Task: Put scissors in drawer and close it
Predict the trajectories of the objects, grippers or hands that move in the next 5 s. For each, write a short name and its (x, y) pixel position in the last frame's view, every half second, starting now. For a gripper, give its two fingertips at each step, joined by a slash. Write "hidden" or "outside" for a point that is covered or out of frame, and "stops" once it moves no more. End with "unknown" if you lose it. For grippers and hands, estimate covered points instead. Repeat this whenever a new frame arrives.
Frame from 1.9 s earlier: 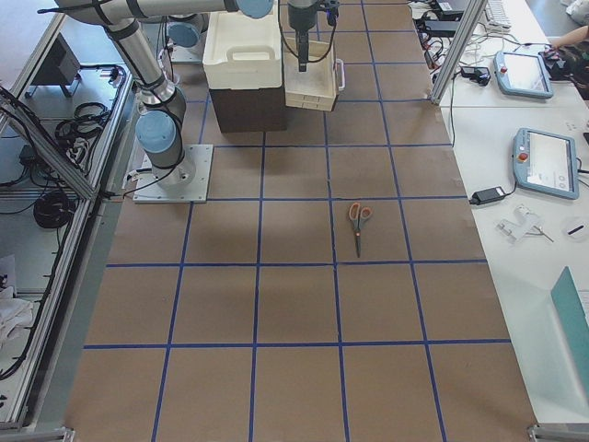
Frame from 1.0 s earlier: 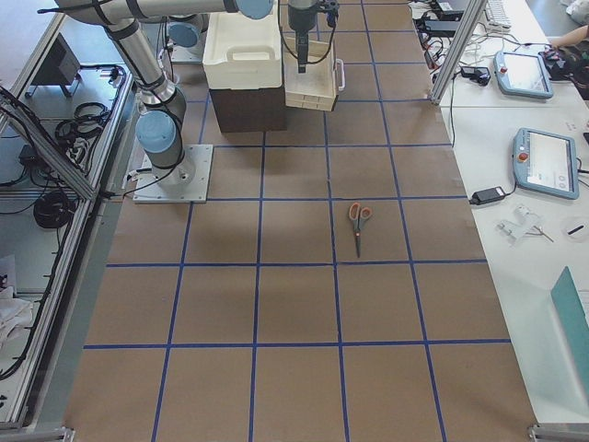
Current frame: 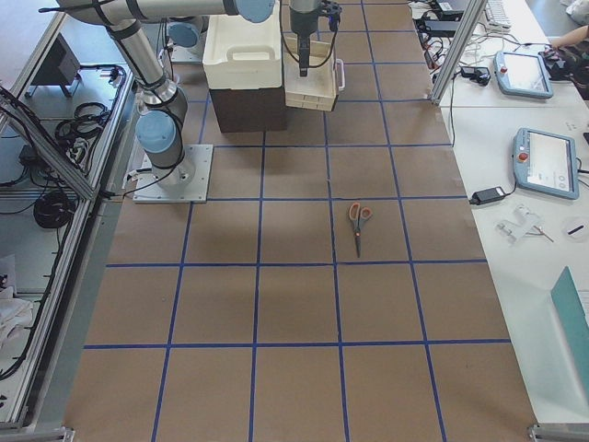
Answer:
robot's right gripper: (303, 58)/(304, 76) (307, 70)/(314, 89) (318, 90)/(337, 105) (332, 124)/(357, 135) (342, 162)/(370, 169) (343, 189)/(371, 192) (345, 205)/(372, 204) (341, 220)/(368, 220) (344, 231)/(371, 229) (342, 232)/(368, 231) (343, 232)/(365, 231)

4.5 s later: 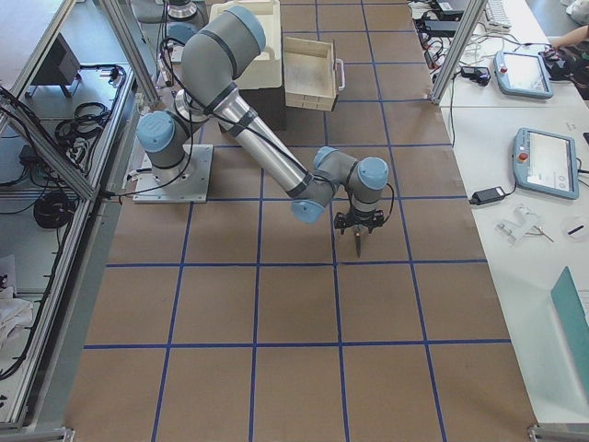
orange-handled scissors: (359, 225) (359, 225) (359, 226) (360, 221) (361, 201) (356, 166) (340, 125) (324, 84) (312, 65) (306, 60) (306, 62)
robot's right gripper: (342, 232)/(368, 231) (343, 232)/(365, 231) (351, 232)/(359, 231) (356, 225)/(360, 225) (358, 204)/(362, 204) (350, 152)/(353, 152) (335, 110)/(338, 110) (321, 83)/(324, 84) (307, 74)/(310, 75) (303, 67)/(306, 68) (303, 67)/(307, 68)

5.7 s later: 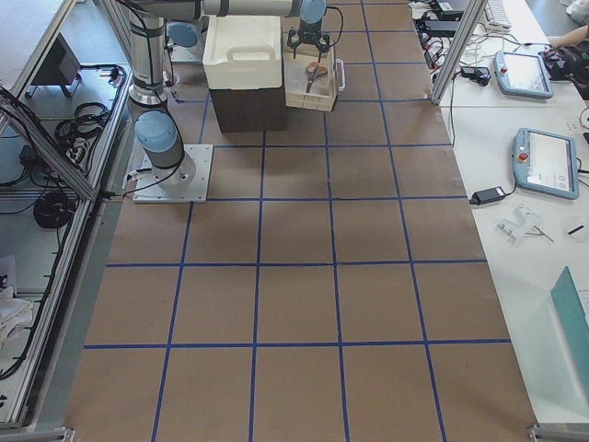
robot's left gripper: outside outside outside outside outside outside/(325, 11) (326, 16)/(327, 28) (338, 30)/(341, 42) (349, 51)/(355, 64) (355, 66)/(363, 79) (353, 73)/(359, 87)
robot's right gripper: (296, 60)/(317, 63) (307, 51)/(329, 58) (326, 52)/(339, 65) (326, 54)/(334, 69) (325, 55)/(331, 71) (325, 56)/(329, 73) (324, 56)/(327, 75) stops

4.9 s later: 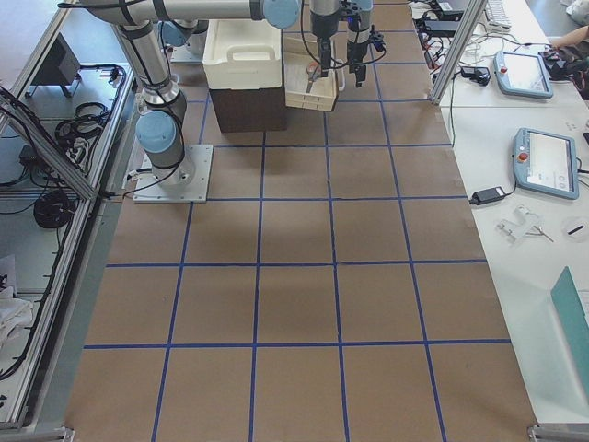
orange-handled scissors: (314, 75) (314, 75) (314, 75) (312, 75) (309, 73) (305, 72) (301, 71) hidden hidden hidden hidden
wooden drawer with white handle: (310, 74) (310, 74) (310, 74) (309, 73) (306, 72) (303, 72) (298, 71) (287, 71) (274, 71) (261, 71) (261, 71)
robot's left gripper: (353, 72)/(360, 86) (350, 76)/(354, 91) (349, 77)/(351, 92) (345, 79)/(348, 94) (342, 74)/(344, 89) (338, 69)/(340, 84) (329, 65)/(331, 80) (319, 62)/(320, 77) (304, 56)/(305, 72) (295, 58)/(295, 74) (304, 55)/(305, 71)

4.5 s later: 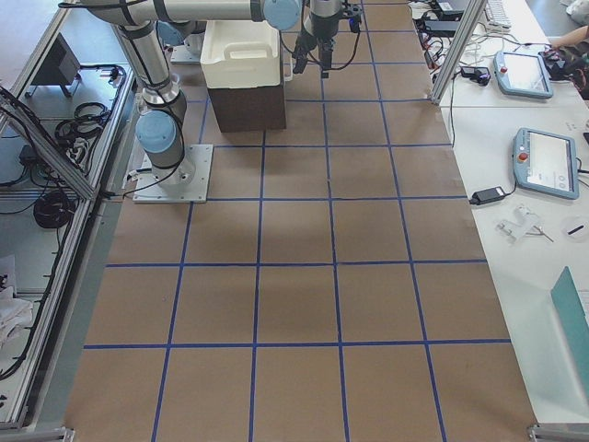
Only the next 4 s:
robot's left gripper: (295, 58)/(295, 74) (304, 55)/(305, 71) (312, 41)/(314, 55) (308, 8)/(308, 21) outside/(306, 3) outside outside outside outside

